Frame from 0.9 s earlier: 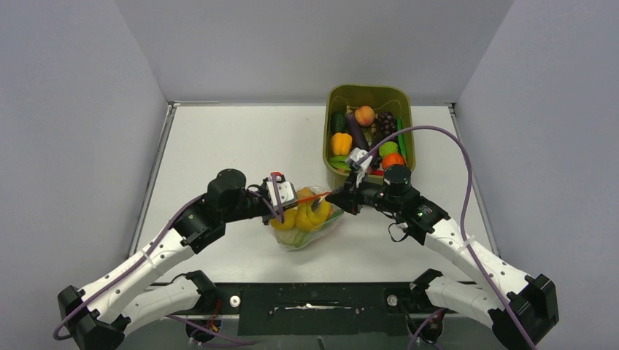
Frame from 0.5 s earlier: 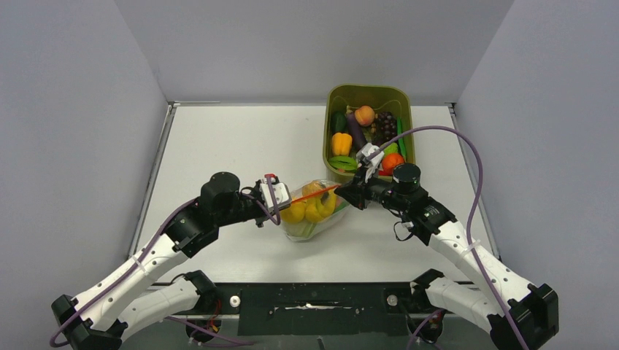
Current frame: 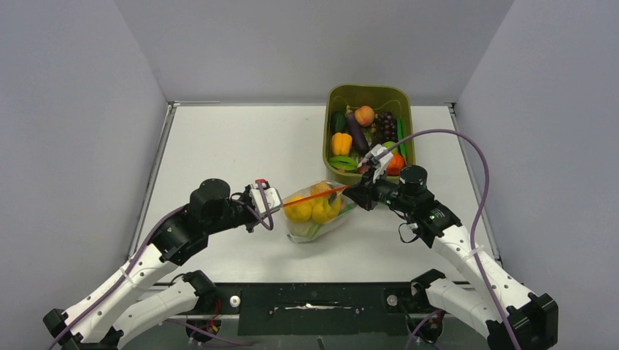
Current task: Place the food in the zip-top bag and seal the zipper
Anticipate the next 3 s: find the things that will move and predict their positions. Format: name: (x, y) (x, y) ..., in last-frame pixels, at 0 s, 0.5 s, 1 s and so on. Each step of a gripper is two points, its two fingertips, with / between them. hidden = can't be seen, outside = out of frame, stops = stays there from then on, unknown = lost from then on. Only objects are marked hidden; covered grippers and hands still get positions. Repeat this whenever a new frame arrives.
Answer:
clear zip-top bag of toy food with red zipper: (317, 211) (311, 219) (297, 222) (275, 203) (272, 190) (255, 189) (255, 189)
robot's left gripper: (278, 205)/(278, 206) (270, 211)/(271, 212) (262, 211)/(263, 211) (231, 184)/(232, 184) (219, 172)/(229, 173) (212, 161)/(234, 159) (225, 163)/(244, 162)
robot's right gripper: (345, 189)/(345, 189) (340, 200)/(340, 200) (339, 200)/(352, 179) (341, 193)/(359, 173) (346, 189)/(366, 173) (352, 177)/(375, 170) (364, 161)/(390, 163)

